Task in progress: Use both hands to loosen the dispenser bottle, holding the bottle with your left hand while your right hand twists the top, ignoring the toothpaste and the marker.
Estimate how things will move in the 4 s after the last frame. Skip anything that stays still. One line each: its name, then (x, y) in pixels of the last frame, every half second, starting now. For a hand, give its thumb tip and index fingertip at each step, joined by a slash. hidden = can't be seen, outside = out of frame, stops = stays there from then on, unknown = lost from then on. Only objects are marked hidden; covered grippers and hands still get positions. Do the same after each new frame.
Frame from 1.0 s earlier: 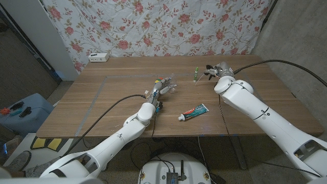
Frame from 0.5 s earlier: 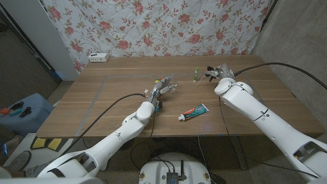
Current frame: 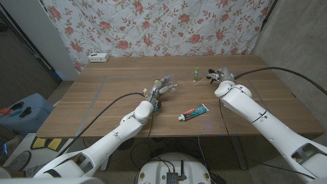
black spray top with tube: (211, 76) (212, 78) (211, 86) (210, 91) stops
left robot hand: (177, 85)/(171, 76) (176, 83)/(169, 75) (174, 81)/(167, 73) (174, 79)/(166, 71) (173, 78)/(165, 71) (172, 77)/(164, 70) (167, 74)/(161, 68) (163, 71)/(158, 66) (159, 68)/(155, 64)
right robot hand: (206, 75)/(211, 73) (207, 77)/(212, 75) (208, 79)/(212, 79) (207, 79)/(212, 81) (204, 78)/(210, 79) (202, 76)/(209, 78) (202, 73)/(208, 73) (201, 69)/(208, 69) (201, 66)/(207, 65)

